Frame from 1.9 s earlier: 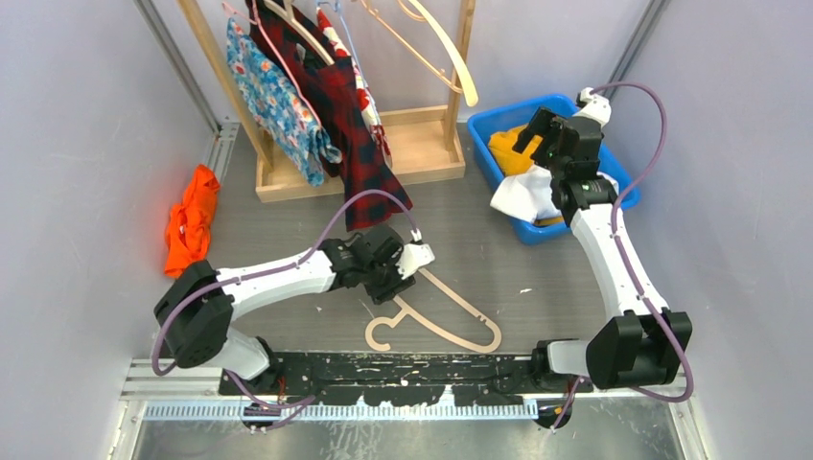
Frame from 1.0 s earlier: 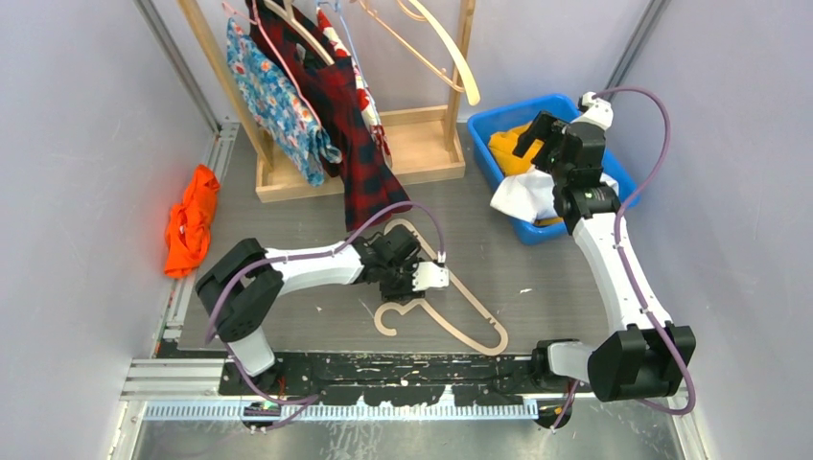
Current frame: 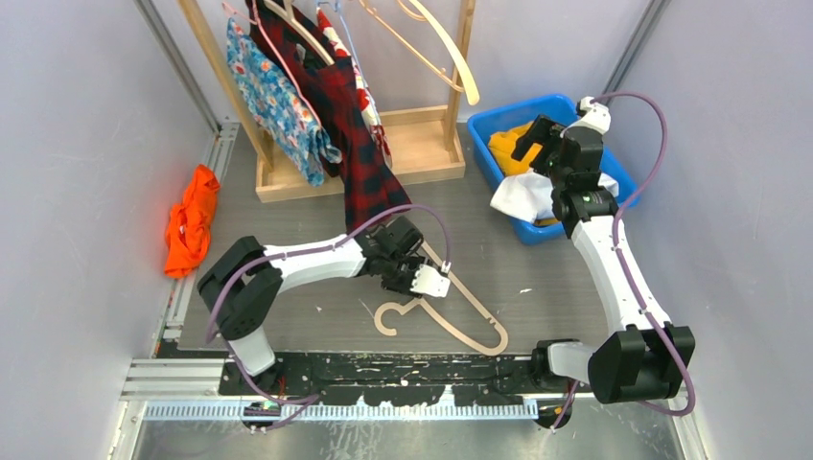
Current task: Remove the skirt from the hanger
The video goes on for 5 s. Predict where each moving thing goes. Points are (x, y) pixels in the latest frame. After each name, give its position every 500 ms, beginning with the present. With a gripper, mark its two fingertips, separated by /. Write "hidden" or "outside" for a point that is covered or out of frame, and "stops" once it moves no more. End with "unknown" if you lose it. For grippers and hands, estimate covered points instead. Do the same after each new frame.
beige wooden hanger: (438, 291) (440, 290) (441, 290) (441, 290) (441, 290) (441, 290) (445, 290) (452, 290) (454, 283) (447, 275) (428, 250)
robot's left gripper: (410, 276)/(406, 288) (415, 278)/(410, 288) (416, 279)/(411, 290) (414, 282)/(410, 292) (414, 282)/(410, 292) (416, 279)/(410, 293) (419, 272)/(410, 295) (424, 282)/(417, 298) (428, 292)/(428, 292) (430, 285)/(430, 285) (413, 278)/(413, 278)

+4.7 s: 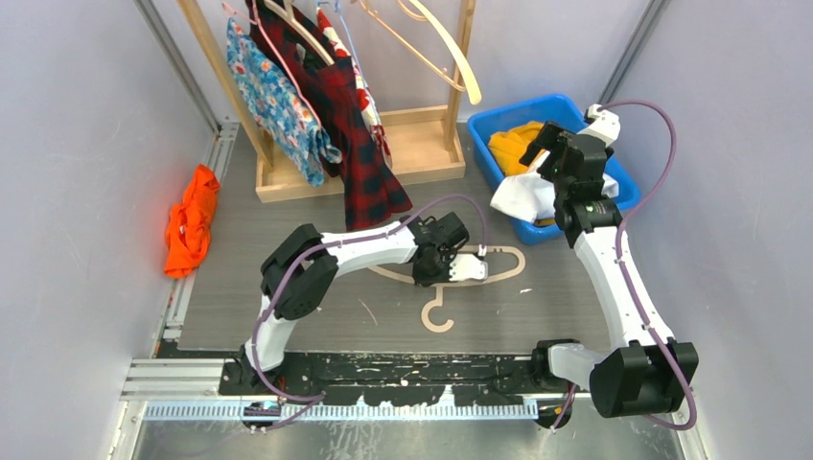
beige wooden hanger: (441, 271) (423, 240) (421, 224) (420, 221) (420, 221) (420, 221) (420, 221) (419, 220) (413, 223) (407, 231) (403, 226)
robot's left gripper: (426, 281)/(426, 282) (413, 265)/(413, 265) (411, 254)/(413, 262) (399, 226)/(406, 244) (392, 220)/(398, 238) (387, 229)/(391, 246) (390, 228)/(393, 245) (393, 234)/(393, 235) (393, 235)/(393, 236) (389, 249)/(389, 249) (386, 243)/(386, 243)
robot's right gripper: (533, 146)/(569, 162) (534, 145)/(570, 162) (532, 148)/(567, 164) (532, 147)/(568, 164) (532, 147)/(568, 164) (532, 149)/(568, 165) (530, 151)/(566, 167) (531, 151)/(566, 167) (531, 151)/(567, 167) (529, 154)/(564, 170) (507, 182)/(536, 199)

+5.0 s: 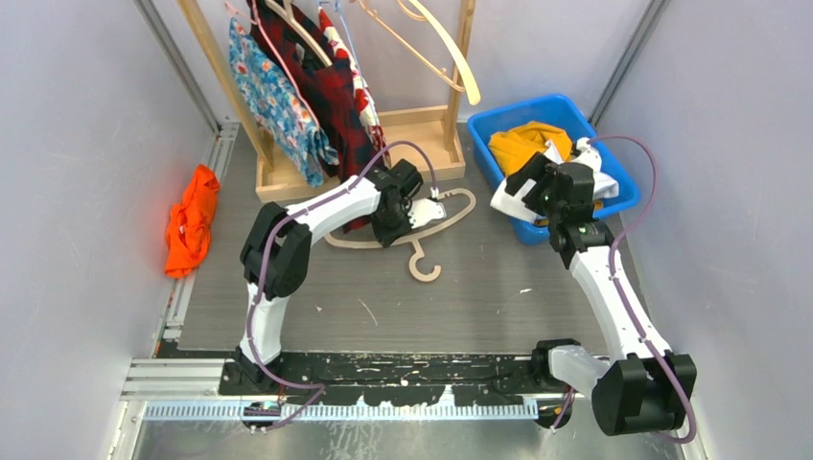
beige wooden hanger: (403, 226) (401, 226) (401, 226) (401, 226) (401, 226) (401, 226) (395, 223) (400, 208) (405, 192) (410, 178) (422, 164)
robot's left gripper: (386, 243)/(386, 244) (385, 243)/(385, 243) (385, 243)/(385, 244) (385, 241)/(385, 242) (385, 241)/(385, 242) (385, 241)/(385, 242) (381, 240)/(381, 241) (383, 241)/(383, 242) (392, 233)/(393, 235) (376, 211)/(393, 241) (378, 202)/(400, 233)
robot's right gripper: (510, 179)/(539, 196) (470, 222)/(496, 236) (432, 249)/(456, 259) (423, 261)/(446, 272) (419, 259)/(438, 271) (419, 264)/(430, 272) (422, 266)/(423, 267) (422, 258)/(423, 259) (429, 244)/(430, 244) (428, 231)/(429, 232) (431, 218)/(432, 218)

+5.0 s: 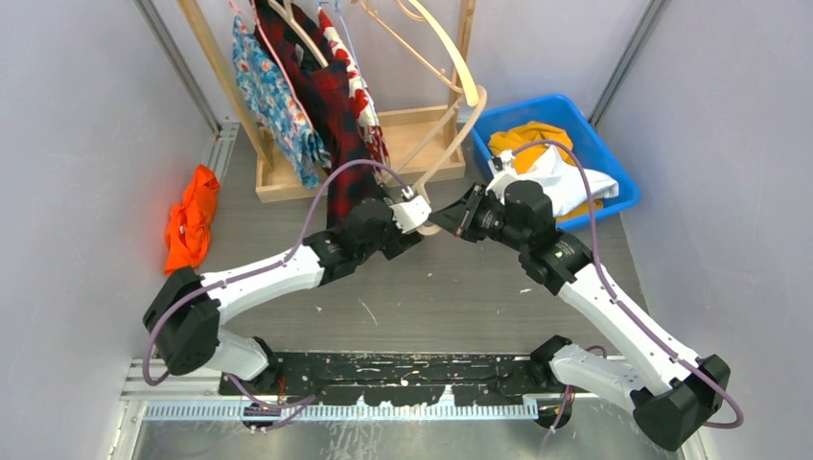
beige wooden hanger: (422, 164) (448, 170) (438, 158) (439, 159) (448, 181) (429, 161) (398, 193) (335, 133) (257, 148) (248, 176) (253, 147)
robot's left gripper: (378, 202)/(401, 232) (393, 180)/(408, 193) (390, 181)/(390, 181) (391, 186)/(392, 186) (403, 207)/(403, 207) (395, 201)/(395, 201) (376, 253)/(376, 253) (329, 201)/(329, 201) (278, 208)/(278, 208) (262, 238)/(262, 239) (262, 210)/(262, 210)
robot's right gripper: (431, 218)/(432, 218) (450, 229)/(451, 229) (451, 219)/(452, 219) (457, 210)/(483, 210) (468, 202)/(498, 203) (473, 206)/(501, 207) (486, 204)/(516, 206) (489, 207)/(519, 209) (480, 209)/(509, 210) (471, 214)/(500, 214) (474, 214)/(503, 214)

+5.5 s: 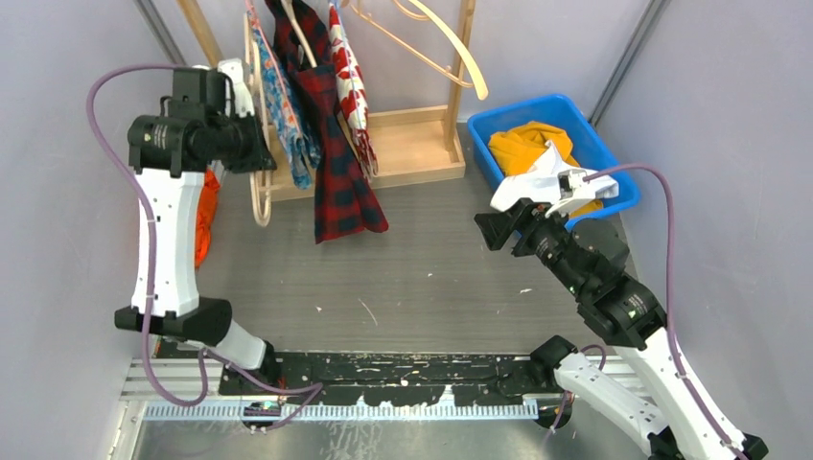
beige wooden hanger: (258, 119) (249, 80) (251, 51) (252, 46) (249, 50) (243, 57) (242, 57) (246, 45) (250, 36) stops
robot's left gripper: (273, 164)/(273, 164) (282, 107)/(282, 107) (282, 70)/(282, 70) (283, 51)/(283, 51) (287, 74)/(287, 74) (282, 92)/(282, 92) (277, 86)/(277, 86) (276, 66)/(276, 66) (275, 55)/(275, 55) (277, 42)/(277, 42) (273, 45)/(273, 45)
robot's right gripper: (476, 214)/(505, 214) (468, 206)/(498, 207) (468, 202)/(499, 204) (469, 201)/(500, 203) (470, 201)/(500, 203) (472, 201)/(502, 203) (455, 188)/(484, 190) (425, 153)/(456, 154) (415, 132)/(446, 132) (417, 116)/(449, 116) (409, 119)/(440, 119)

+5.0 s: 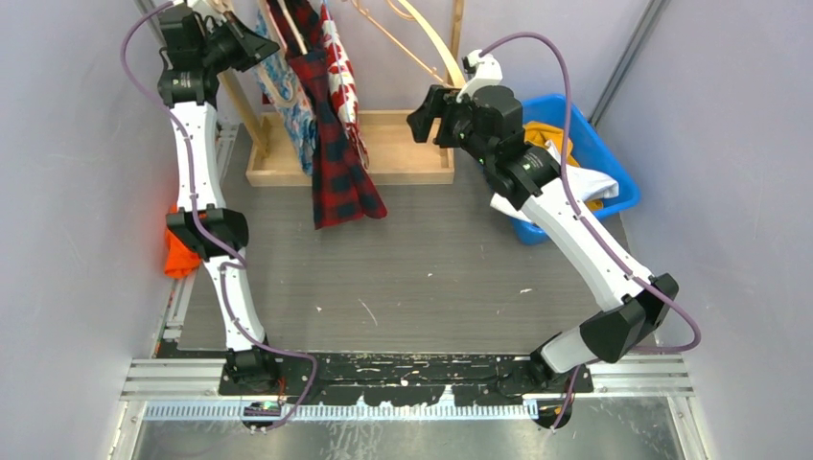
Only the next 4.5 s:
beige wooden hanger: (249, 33) (240, 36) (231, 39) (229, 48) (231, 63) (236, 80) (246, 99) (252, 104) (253, 96) (254, 91)
red and black plaid skirt: (328, 114) (319, 115) (310, 118) stops
robot's left gripper: (273, 44)/(273, 44) (263, 51)/(263, 51) (249, 49)/(249, 49) (259, 57)/(259, 57) (258, 90)/(258, 90) (268, 118)/(268, 118) (275, 134)/(275, 134) (276, 146)/(277, 146) stops
robot's right gripper: (409, 118)/(440, 119) (406, 121)/(433, 122) (409, 126)/(436, 127) (411, 131)/(437, 130) (365, 172)/(378, 162) (299, 187)/(316, 168) (265, 191)/(283, 175) (256, 190)/(275, 175) (242, 202)/(262, 185) (256, 183)/(278, 170)

